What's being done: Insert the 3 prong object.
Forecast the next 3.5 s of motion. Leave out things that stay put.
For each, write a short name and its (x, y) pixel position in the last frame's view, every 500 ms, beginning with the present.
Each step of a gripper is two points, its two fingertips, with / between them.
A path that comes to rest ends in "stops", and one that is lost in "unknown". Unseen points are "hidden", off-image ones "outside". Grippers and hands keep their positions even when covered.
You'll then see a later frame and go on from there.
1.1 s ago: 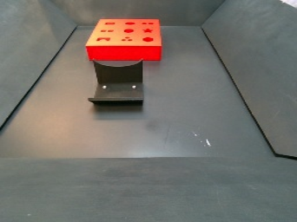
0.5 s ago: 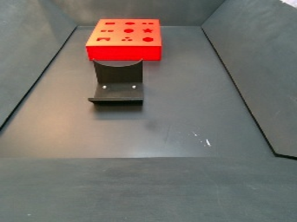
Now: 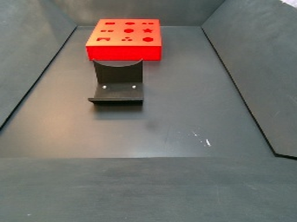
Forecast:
brown three-prong peg: hidden (125, 5) (122, 7) (119, 9) (120, 13) (121, 12) (124, 16) (125, 19)
robot gripper: outside outside outside (110, 3)/(128, 2) (111, 10)/(129, 9) (111, 8)/(129, 7) (115, 14)/(132, 13) (116, 16)/(133, 16)

